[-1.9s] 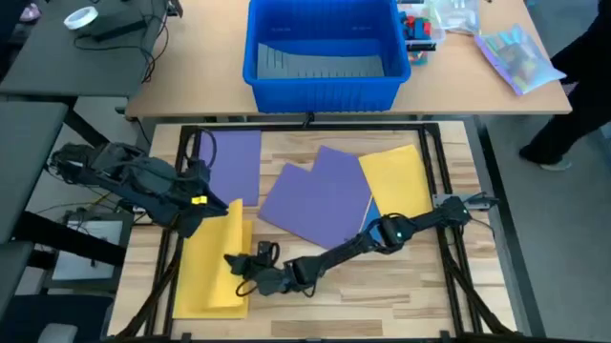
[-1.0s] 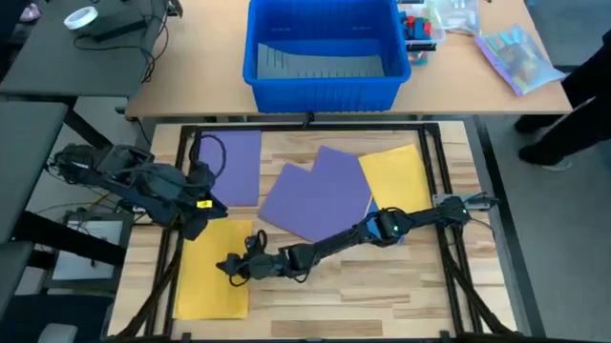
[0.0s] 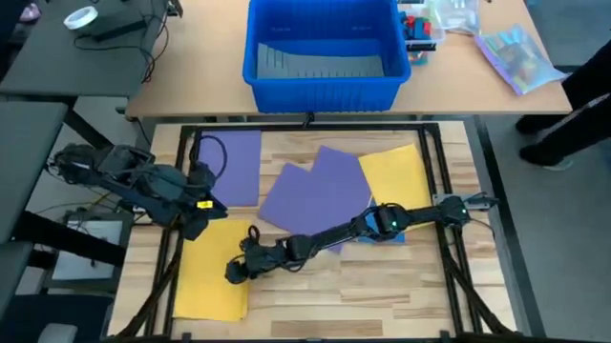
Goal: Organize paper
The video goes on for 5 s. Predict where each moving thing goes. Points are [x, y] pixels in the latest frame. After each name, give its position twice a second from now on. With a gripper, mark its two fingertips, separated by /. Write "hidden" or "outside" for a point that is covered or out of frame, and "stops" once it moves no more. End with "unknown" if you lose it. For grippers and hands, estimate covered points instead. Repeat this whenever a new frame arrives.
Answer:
purple paper sheet: [337, 191] [337, 191] [337, 191] [337, 191] [337, 191] [337, 191] [337, 191] [337, 191] [336, 195] [333, 206] [333, 206]
yellow paper sheet: [339, 191] [339, 191] [339, 191] [339, 191] [339, 191] [339, 191] [339, 191] [339, 191] [338, 195] [335, 206] [335, 206]
blue paper sheet: [369, 199] [369, 199] [369, 199] [369, 199] [369, 199] [369, 199] [369, 199] [369, 199] [369, 202] [368, 212] [368, 212]
left gripper: [228, 212]/[226, 215] [228, 212]/[226, 215] [227, 212]/[226, 215] [228, 211]/[226, 214] [234, 202]/[232, 206] [253, 195]/[251, 198] [267, 200]/[265, 202] [283, 209]/[281, 212] [292, 213]/[290, 216] stops
right gripper: [226, 269]/[231, 279] [229, 266]/[235, 277] [231, 263]/[238, 275] [236, 256]/[245, 269] [254, 223]/[266, 235] [298, 180]/[312, 189] [321, 171]/[335, 179] [321, 179]/[334, 186] [318, 182]/[330, 190] [315, 191]/[322, 200] [309, 196]/[313, 201]

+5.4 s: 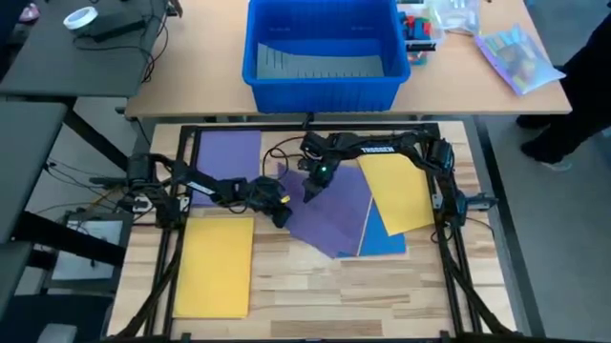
purple paper sheet: [307, 209] [303, 194] [263, 159] [234, 149] [225, 161] [224, 165] [225, 165] [224, 167] stops
left gripper: [293, 212]/[291, 214] [273, 205]/[272, 208] [231, 183]/[229, 186] [203, 172]/[201, 175] [189, 173]/[187, 176] [182, 174]/[181, 177] [181, 175]/[180, 178] [181, 175]/[180, 178] [181, 174]/[180, 177] [181, 174]/[180, 177] [187, 174]/[185, 176]
right gripper: [304, 200]/[305, 202] [308, 186]/[310, 188] [276, 150]/[277, 152] [247, 139]/[247, 141] [235, 151]/[235, 153] [233, 155]/[233, 157] [234, 154]/[234, 156] [236, 155]/[236, 157] [242, 154]/[242, 159] [250, 143]/[251, 157] [267, 144]/[276, 156]

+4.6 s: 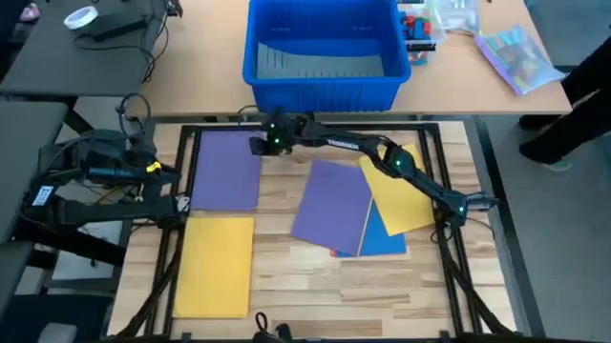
left gripper: [181, 174]/[180, 177] [188, 173]/[186, 176] [219, 214]/[215, 216] [232, 215]/[229, 216] [246, 215]/[243, 216] [247, 210]/[243, 211] [247, 208]/[243, 209] [246, 206]/[243, 207] [244, 200]/[240, 202] [247, 198]/[244, 200] [249, 196]/[246, 198]
right gripper: [250, 141]/[252, 154] [271, 145]/[282, 156] [284, 149]/[298, 159] [286, 151]/[300, 162] [287, 154]/[302, 164] [287, 154]/[302, 164] [289, 154]/[303, 163] [290, 154]/[304, 163] stops

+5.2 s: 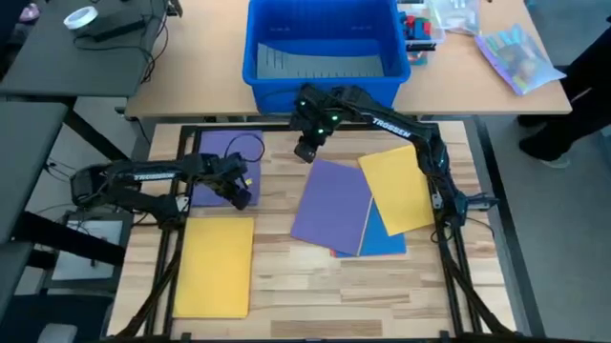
purple paper sheet: [332, 207] [332, 207] [332, 207] [332, 206] [330, 204] [330, 202] [330, 202] [327, 200] [324, 198] stops
left gripper: [249, 195]/[246, 197] [278, 190]/[275, 192] [309, 214]/[305, 216] [312, 218]/[308, 220] [312, 219]/[308, 221] [312, 220]/[308, 222] stops
right gripper: [295, 153]/[309, 162] [335, 177]/[349, 186] [358, 195]/[361, 209] [357, 198]/[359, 211] [352, 198]/[354, 212] [351, 199]/[353, 212] [348, 198]/[349, 212] [344, 199]/[342, 212] [341, 199]/[337, 212] [338, 198]/[334, 210] [330, 196]/[330, 198]

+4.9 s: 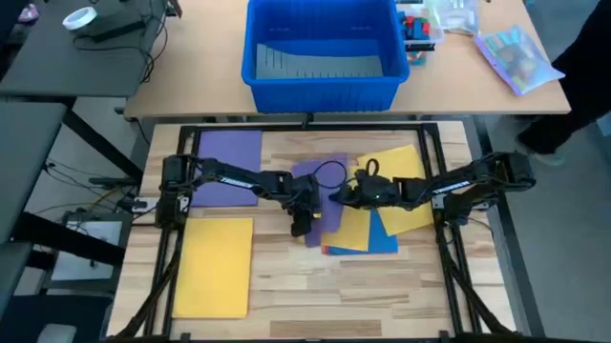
purple paper sheet: [321, 197] [326, 197] [314, 179] [286, 160] [239, 154] [225, 159] [221, 162] [224, 164] stops
left gripper: [310, 224]/[306, 226] [309, 224]/[305, 226] [277, 200]/[274, 203] [247, 173]/[244, 176] [231, 166]/[229, 169] [225, 168]/[223, 171] [225, 168]/[223, 171] [225, 168]/[223, 171] [221, 171]/[220, 173] [221, 171]/[220, 173] [243, 183]/[241, 186]
right gripper: [328, 196]/[328, 198] [335, 197]/[335, 199] [321, 182]/[321, 184] [293, 162]/[293, 164] [242, 151]/[242, 152] [228, 159]/[228, 160] [231, 161]/[231, 163] [235, 163]/[235, 165] [236, 155]/[236, 159] [241, 152]/[241, 164] [272, 166]/[274, 180]

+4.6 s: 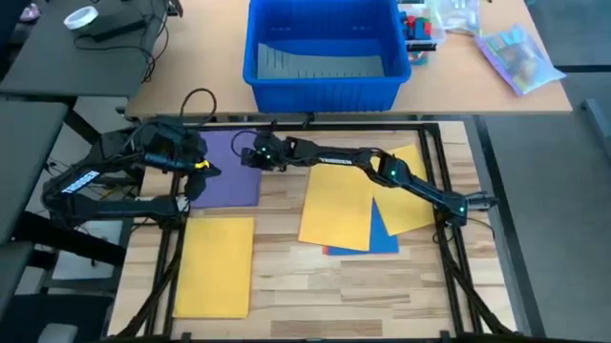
left gripper: [221, 171]/[220, 173] [249, 187]/[246, 189] [276, 203]/[273, 205] [301, 218]/[297, 220] [311, 226]/[308, 228] stops
right gripper: [242, 152]/[242, 165] [280, 170]/[282, 183] [319, 188]/[322, 202] [351, 206]/[356, 219] [354, 216]/[358, 229] [348, 215]/[352, 228] [345, 213]/[348, 226] [342, 213]/[345, 227] [340, 209]/[343, 223] [339, 204]/[340, 219] [337, 201]/[339, 215]

